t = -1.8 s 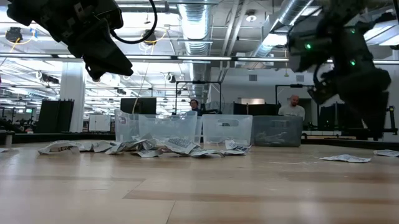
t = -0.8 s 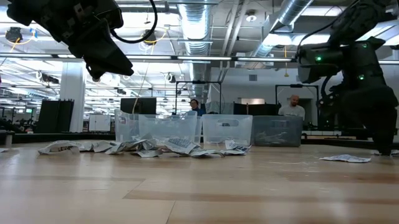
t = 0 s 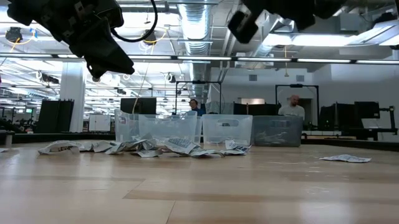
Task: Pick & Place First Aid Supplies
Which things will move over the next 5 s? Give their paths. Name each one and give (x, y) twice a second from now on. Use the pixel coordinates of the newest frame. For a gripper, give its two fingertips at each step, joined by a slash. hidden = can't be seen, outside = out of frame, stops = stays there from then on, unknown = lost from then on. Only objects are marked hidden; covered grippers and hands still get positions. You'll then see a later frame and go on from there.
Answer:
white first aid packet: hidden hidden hidden (218, 69) (220, 93) hidden hidden hidden hidden hidden hidden
robot's right gripper: outside outside (211, 23)/(211, 24) (220, 71)/(220, 71) (221, 95)/(223, 96) (224, 99)/(230, 102) (238, 107)/(245, 108) (227, 95)/(229, 97) (286, 108)/(279, 110) (353, 119)/(341, 121) (351, 144)/(340, 143)

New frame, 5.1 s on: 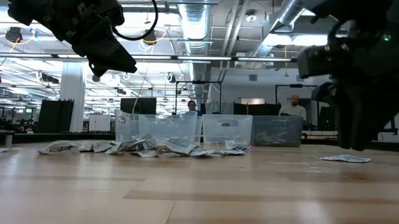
white first aid packet: (345, 159) (340, 160) (331, 159) (307, 134) (262, 73) (217, 12) (206, 57) (209, 88) (223, 95) hidden hidden
robot's left gripper: (135, 70)/(134, 65) (136, 69)/(135, 64) (136, 69)/(135, 64) (136, 69)/(135, 64) (136, 69)/(135, 64) (135, 67)/(133, 61) (136, 67)/(135, 61) (135, 78)/(135, 71) (138, 78)/(139, 72) stops
robot's right gripper: (357, 149)/(345, 148) (360, 174)/(348, 170) (344, 182)/(339, 179) (325, 162)/(325, 162) (250, 61)/(250, 62) (223, 5)/(223, 5) (188, 77)/(188, 77) (211, 86)/(211, 86) (223, 96)/(224, 96) (214, 95)/(216, 93) (230, 106)/(227, 106)

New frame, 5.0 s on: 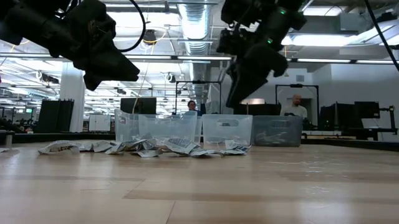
white first aid packet: (238, 146) (239, 146) (240, 147) (230, 121) (212, 79) (217, 103) (219, 133) (219, 139) stops
robot's right gripper: (230, 106)/(227, 106) (236, 137)/(235, 136) (242, 168)/(242, 167) (225, 116)/(225, 116) (207, 64)/(207, 64) (215, 99)/(216, 98) (216, 104)/(220, 102) (212, 103)/(210, 100) (230, 126)/(226, 125) (241, 145)/(237, 143) (240, 154)/(236, 151)

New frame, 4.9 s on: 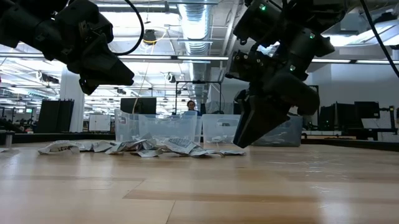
white first aid packet: (233, 152) (228, 152) (204, 66) (189, 5) (187, 6) (187, 37) (213, 82) (228, 98) hidden hidden hidden
robot's left gripper: (133, 82)/(133, 76) (133, 82)/(133, 76) (133, 82)/(133, 76) (133, 81)/(133, 76) (142, 61)/(141, 55) (143, 60)/(142, 55) (145, 54)/(144, 48) (146, 57)/(147, 53) (153, 64)/(156, 63) (153, 59)/(154, 57) (120, 35)/(121, 33)
robot's right gripper: (240, 147)/(236, 145) (243, 176)/(241, 174) (213, 92)/(212, 92) outside outside (189, 24)/(189, 24) (216, 88)/(216, 88) (227, 92)/(228, 92) (221, 88)/(223, 88) (204, 76)/(205, 75) (201, 72)/(201, 72)

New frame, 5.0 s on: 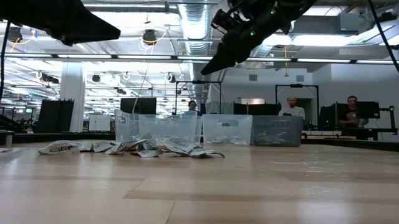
white first aid packet: (181, 146) (181, 146) (185, 137) (189, 127) (194, 117) (193, 43) (193, 7) (209, 56) hidden hidden hidden
white first aid packet: (206, 153) (206, 153) (210, 153) (215, 154) (219, 154) stops
robot's left gripper: (120, 35)/(121, 33) (117, 56)/(117, 53) (105, 102)/(101, 99) (109, 102)/(106, 100) (110, 101)/(106, 100) (116, 102)/(113, 101) (120, 104)/(119, 103) (123, 107)/(123, 106) (112, 122)/(114, 119) (115, 118)/(117, 115) (112, 121)/(113, 118)
robot's right gripper: (201, 72)/(201, 72) (196, 68)/(197, 69) (177, 125)/(178, 125) (179, 151)/(181, 150) (185, 126)/(185, 126) (180, 25)/(180, 25) outside (195, 60)/(195, 60) (223, 90)/(223, 90) (217, 93)/(221, 92) (214, 88)/(210, 88)

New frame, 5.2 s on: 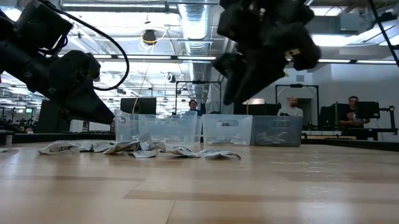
white first aid packet: (220, 154) (220, 154) (220, 156) (217, 121) (214, 85) (209, 9) hidden hidden hidden (183, 28) (183, 32)
robot's left gripper: (112, 121)/(113, 118) (112, 121)/(113, 118) (109, 122)/(110, 118) (109, 122)/(110, 118) (109, 122)/(110, 118) (109, 122)/(110, 118) (129, 86)/(128, 81) (138, 43)/(136, 36) (146, 12)/(145, 3) (155, 36)/(155, 20) (177, 40)/(177, 21)
robot's right gripper: (235, 102)/(225, 102) (217, 122)/(208, 121) (229, 173)/(221, 169) (234, 175)/(233, 175) (217, 104)/(217, 104) outside outside outside (188, 13)/(188, 13) (184, 26)/(184, 26) (188, 36)/(188, 36)

